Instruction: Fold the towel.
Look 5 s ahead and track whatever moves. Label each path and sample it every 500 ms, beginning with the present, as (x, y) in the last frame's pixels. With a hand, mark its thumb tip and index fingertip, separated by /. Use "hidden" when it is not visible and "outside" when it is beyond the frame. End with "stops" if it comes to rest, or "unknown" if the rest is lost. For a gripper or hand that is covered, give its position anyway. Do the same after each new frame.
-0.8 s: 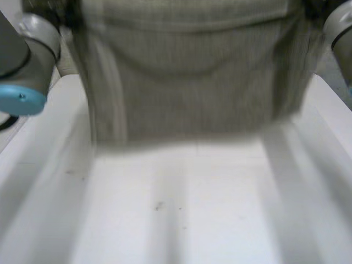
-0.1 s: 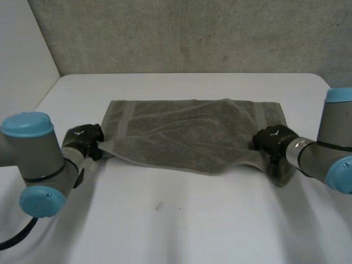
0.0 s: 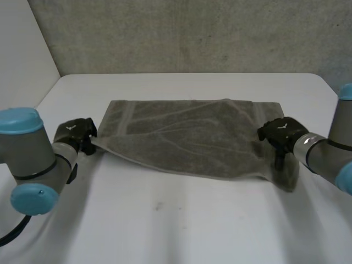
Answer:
grey towel: (197, 137) (196, 140) (196, 140) (193, 133) (197, 151) (200, 165) (199, 154) (199, 146) (198, 143) (197, 142) (200, 144)
left hand: (91, 151)/(95, 134) (86, 146)/(89, 129) (82, 145)/(85, 130) (79, 143)/(83, 130) (78, 169)/(84, 155) (86, 176)/(92, 157) (95, 149)/(100, 132) (101, 131)/(105, 116) (104, 110)/(104, 74) (106, 135)/(108, 87) (103, 159)/(105, 111)
right hand: (279, 168)/(260, 137) (290, 197)/(272, 162) (294, 188)/(278, 159) (306, 174)/(293, 148) (326, 200)/(305, 172) (320, 188)/(299, 168) (303, 155)/(288, 137) (297, 139)/(284, 119) (312, 100)/(304, 64) (305, 128)/(291, 91) (313, 164)/(299, 138)

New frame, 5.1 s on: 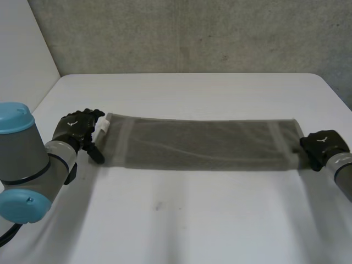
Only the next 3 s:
grey towel: (200, 144) (246, 150) (228, 152) (210, 153) (197, 153) (189, 153) (180, 153)
left hand: (102, 162)/(104, 114) (102, 162)/(104, 114) (103, 160)/(105, 111) (104, 157)/(106, 108) (110, 150)/(112, 100) (119, 139)/(121, 87) (128, 128)/(130, 74)
right hand: (316, 168)/(303, 145) outside outside (177, 137)/(144, 131) (173, 145)/(142, 137) (167, 158)/(140, 147) (161, 170)/(138, 157)

